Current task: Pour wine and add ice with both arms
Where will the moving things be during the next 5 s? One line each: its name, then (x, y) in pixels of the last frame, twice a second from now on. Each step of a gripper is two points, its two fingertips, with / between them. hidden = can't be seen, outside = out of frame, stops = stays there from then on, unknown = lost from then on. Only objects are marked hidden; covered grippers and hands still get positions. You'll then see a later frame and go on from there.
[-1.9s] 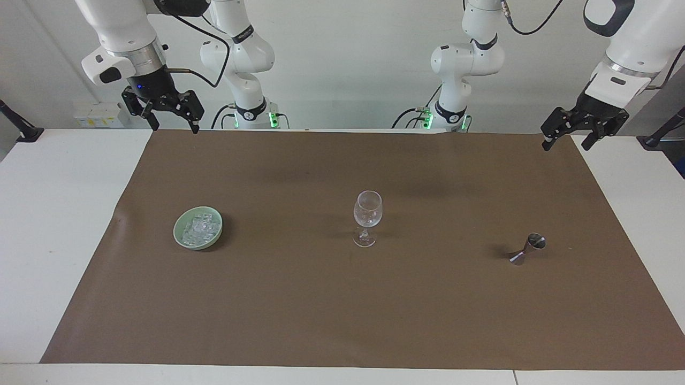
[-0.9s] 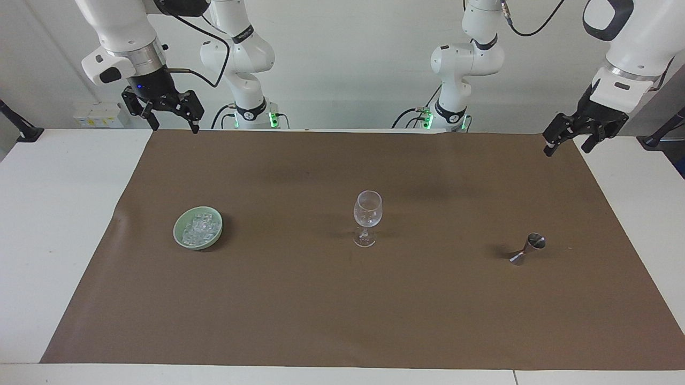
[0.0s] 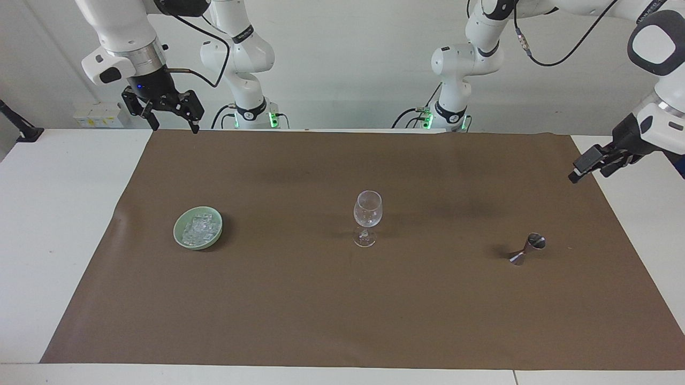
robot's left gripper: (574, 180)/(603, 174) (581, 208)/(588, 191) (592, 232)/(580, 208) (598, 251)/(576, 223) (587, 264)/(565, 234) (578, 265)/(558, 236) (553, 266)/(535, 239) (545, 266)/(525, 241) (538, 261)/(516, 237) stops

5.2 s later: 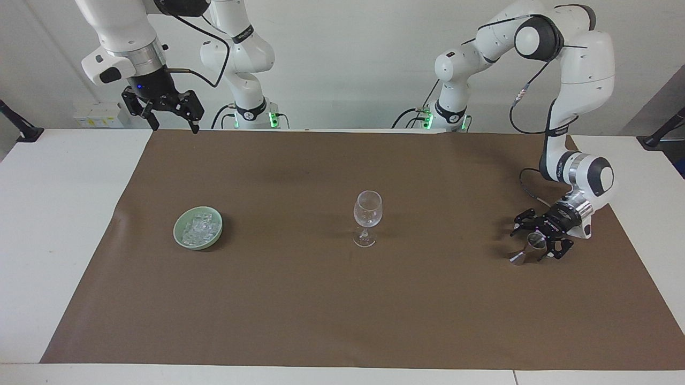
metal jigger: (528, 249) (528, 249) (528, 249) (528, 249) (528, 249) (527, 249) (529, 247) (536, 245) (519, 237) (463, 226) (415, 216)
robot's left gripper: (539, 259)/(514, 237) (538, 258)/(512, 236) (538, 260)/(511, 238) (535, 260)/(511, 241) (535, 259)/(515, 243) (532, 258)/(516, 245) (528, 255)/(521, 250) (537, 253)/(529, 248) (522, 246)/(514, 240) (464, 237)/(457, 231) (418, 226)/(412, 221)

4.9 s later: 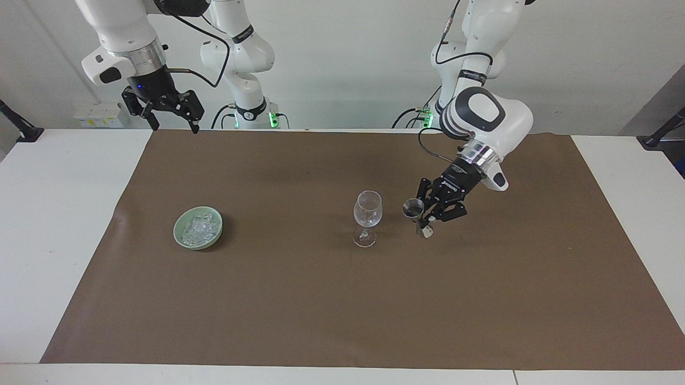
metal jigger: (417, 217) (396, 211) (399, 211) (396, 209) (398, 208) (397, 206) (396, 203) (397, 201) (398, 200) (396, 200) (393, 200)
robot's left gripper: (423, 228)/(416, 222) (399, 219)/(394, 215) (401, 218)/(397, 215) (395, 215)/(393, 213) (397, 214)/(396, 213) (398, 212)/(397, 211) (397, 210)/(397, 210) (396, 207)/(396, 207) (400, 207)/(401, 207) (398, 207)/(398, 208) (394, 207)/(395, 208)

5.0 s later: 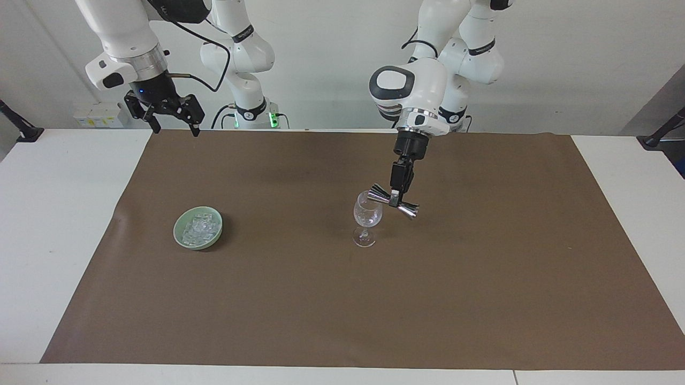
metal jigger: (393, 200) (396, 203) (414, 210) (452, 217) (494, 221) (520, 230) (525, 239) stops
robot's left gripper: (394, 207)/(395, 208) (396, 210)/(397, 210) (415, 217)/(413, 216) (456, 225)/(451, 223) (502, 231)/(494, 229) (531, 238)/(522, 235) (534, 249)/(526, 246) (526, 253)/(519, 250) (535, 254)/(518, 247) (544, 250)/(514, 241) (541, 238)/(508, 232)
robot's right gripper: (159, 131)/(195, 134) (159, 130)/(196, 133) (159, 130)/(196, 133) (159, 130)/(196, 133) (160, 131)/(196, 134) (166, 145)/(202, 146) (174, 174)/(209, 171) (172, 216)/(206, 210) (177, 228)/(209, 221) (183, 231)/(212, 225) (191, 233)/(209, 229)

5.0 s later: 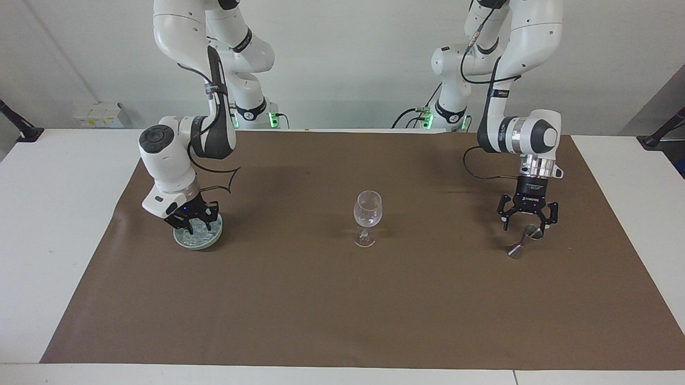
clear ice cube: (200, 230) (200, 230) (195, 225) (208, 213) (252, 197) (312, 187) (358, 182) (366, 194) (368, 198) (368, 204) (367, 220)
robot's left gripper: (541, 237)/(508, 232) (545, 227)/(511, 223) (564, 225)/(527, 222) (584, 222)/(545, 220) (605, 221)/(567, 218) (621, 222)/(588, 218) (623, 219)/(601, 210) (611, 203)/(610, 189) (579, 189)/(596, 175) (553, 165)/(586, 160) (535, 146)/(572, 146)
robot's right gripper: (192, 232)/(209, 229) (196, 232)/(205, 230) (191, 228)/(200, 226) (199, 214)/(208, 213) (249, 196)/(258, 197) (310, 191)/(319, 191) (359, 183)/(368, 182) (363, 198)/(372, 197) (365, 201)/(373, 200) (366, 202)/(375, 202) (359, 201)/(382, 200)

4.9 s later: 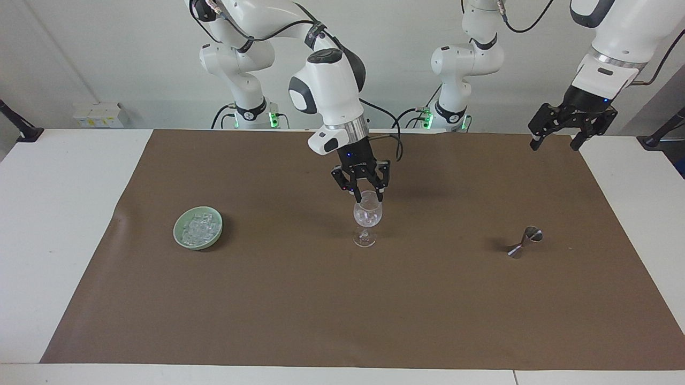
robot's left gripper: (536, 148)/(573, 147) (534, 145)/(571, 145) (547, 142)/(584, 142) stops
robot's right gripper: (361, 202)/(379, 201) (344, 203)/(378, 202) (286, 202)/(319, 209) (231, 187)/(264, 197) (183, 173)/(218, 181) (152, 149)/(189, 157) (152, 147)/(189, 154) (152, 135)/(188, 141) (148, 135)/(184, 140) stops

